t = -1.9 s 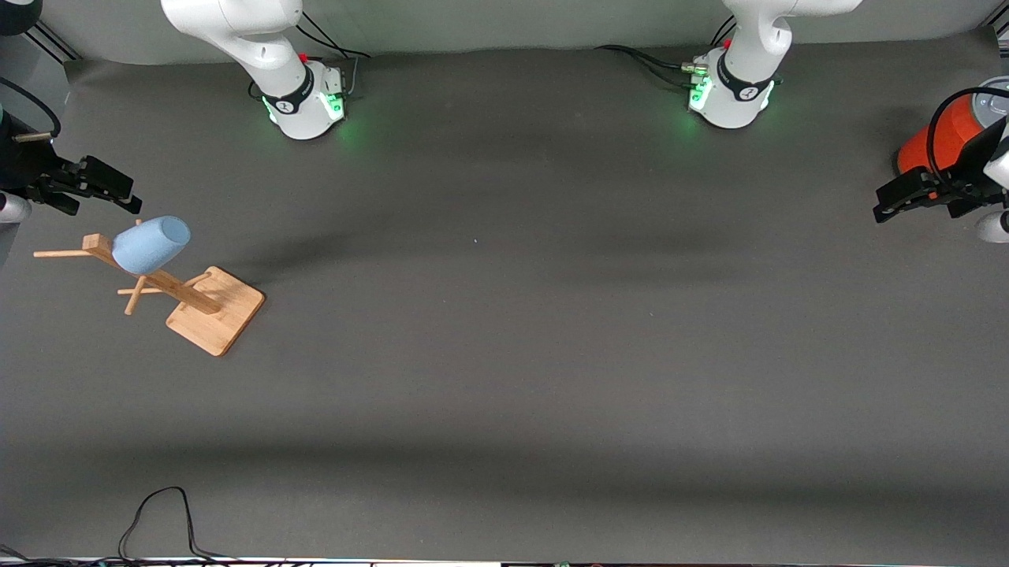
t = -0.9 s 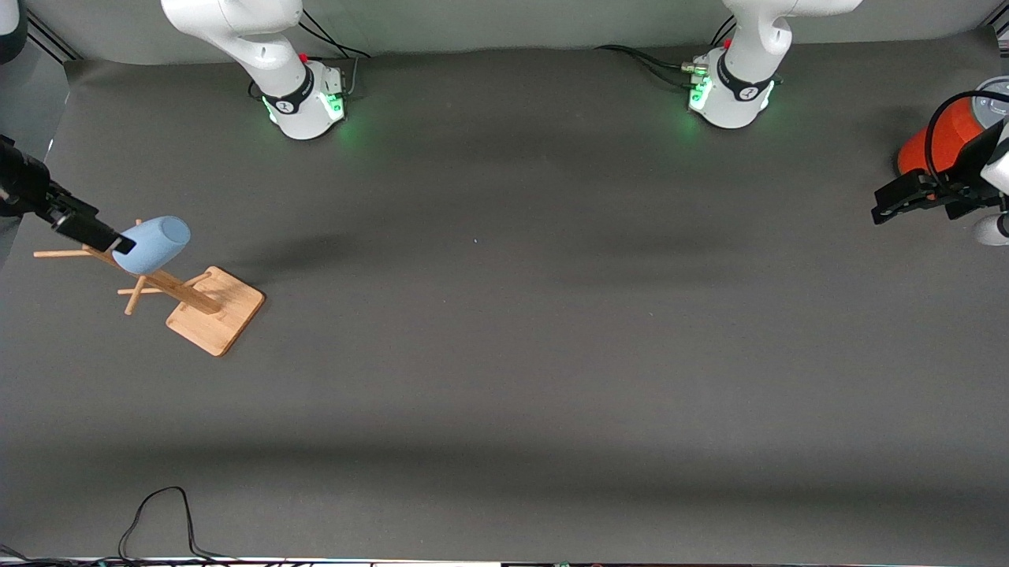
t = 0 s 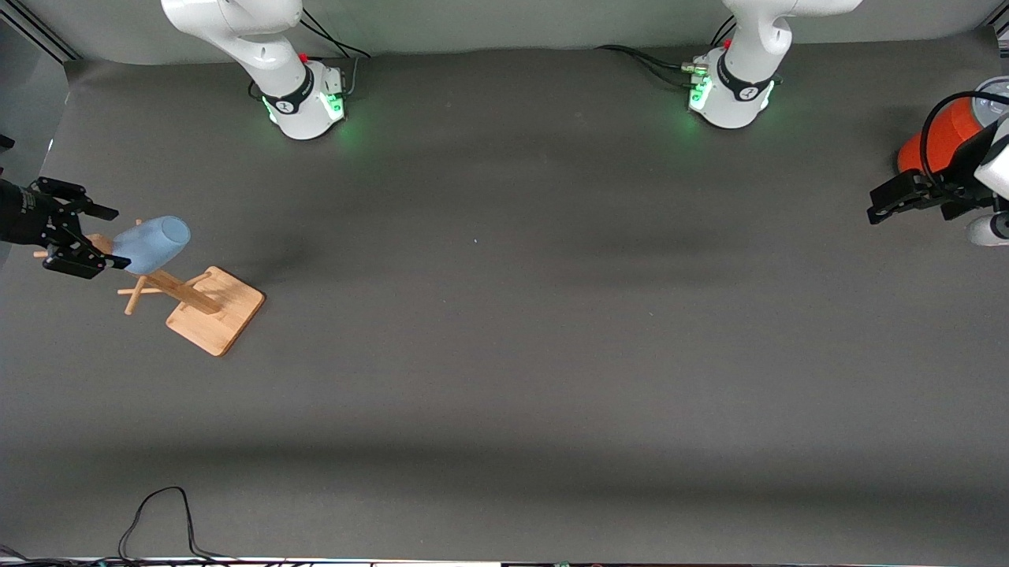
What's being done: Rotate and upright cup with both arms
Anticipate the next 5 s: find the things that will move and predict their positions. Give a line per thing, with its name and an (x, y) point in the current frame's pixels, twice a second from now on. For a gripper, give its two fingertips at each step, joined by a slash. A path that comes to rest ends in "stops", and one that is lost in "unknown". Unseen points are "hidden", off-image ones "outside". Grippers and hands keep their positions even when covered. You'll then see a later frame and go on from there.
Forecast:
light blue cup: (151, 244) (151, 244) (152, 244) (161, 238) (169, 232) (257, 242) (402, 252) (459, 252) (494, 250) (512, 249) (512, 249)
robot's left gripper: (874, 218)/(942, 214) (871, 218)/(939, 214) (869, 220)/(936, 216) (865, 221)/(933, 218) (865, 222)/(932, 219) (865, 222)/(932, 219) (865, 222)/(932, 219) (862, 225)/(929, 222) (850, 238)/(915, 235) (842, 244)/(906, 241) (748, 257)/(809, 252)
robot's right gripper: (116, 218)/(127, 262) (138, 218)/(149, 263) (147, 221)/(158, 265) (152, 225)/(161, 263) (157, 217)/(167, 257) (248, 225)/(255, 269) (395, 236)/(398, 279) (485, 232)/(491, 267) (509, 229)/(516, 261) (508, 241)/(519, 279) (428, 263)/(456, 301)

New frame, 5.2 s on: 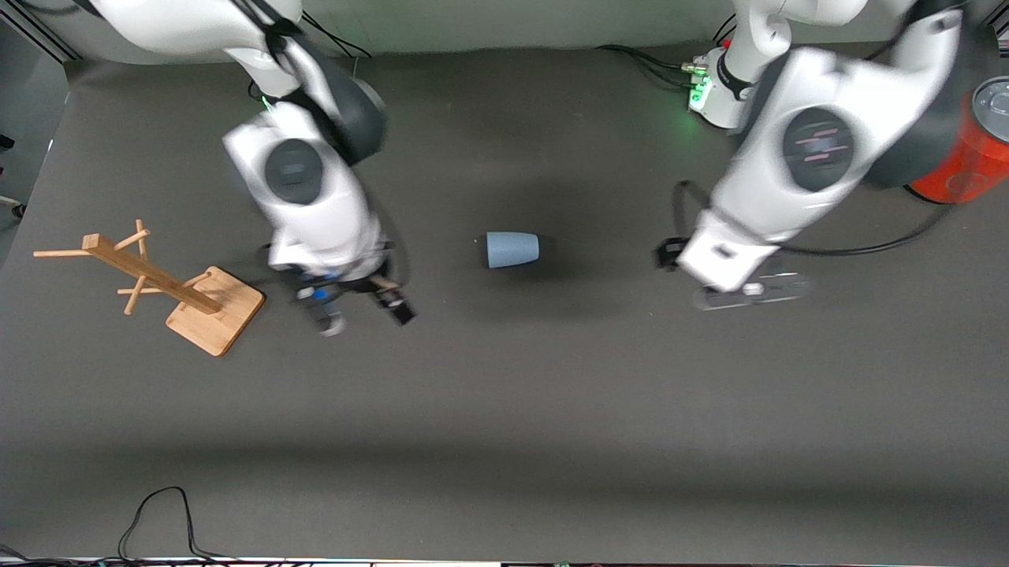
light blue cup: (512, 249) (512, 249) (512, 249) (512, 249) (512, 249) (516, 260) (522, 281) (528, 303) (539, 323) (548, 333) (550, 335)
robot's left gripper: (669, 266)/(727, 257) (537, 283)/(584, 272) (491, 283)/(532, 277) (474, 260)/(507, 258) (479, 253)/(504, 260) (498, 260)/(509, 267) (507, 263)/(510, 265) (525, 283)/(529, 284) (550, 330)/(555, 330) (569, 344)/(573, 344) (563, 343)/(572, 342)
robot's right gripper: (368, 279)/(401, 316) (204, 284)/(249, 311) (88, 274)/(142, 291) (71, 268)/(125, 280) (81, 265)/(135, 276) (95, 269)/(149, 279) stops

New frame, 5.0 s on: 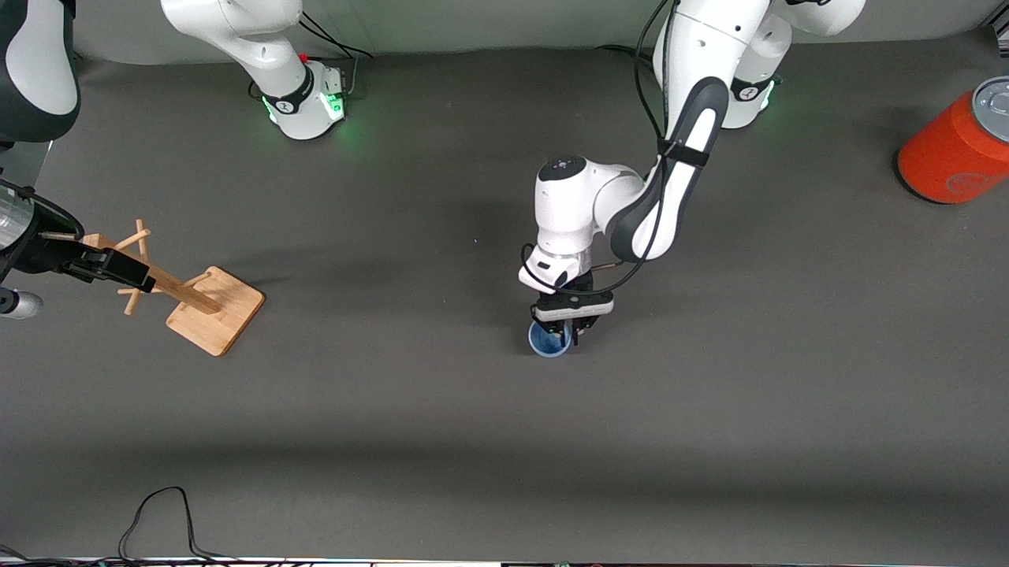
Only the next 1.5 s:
robot's left gripper: (562, 343)/(572, 342) (545, 338)/(591, 330) (605, 324)/(660, 318) (750, 303)/(813, 299)

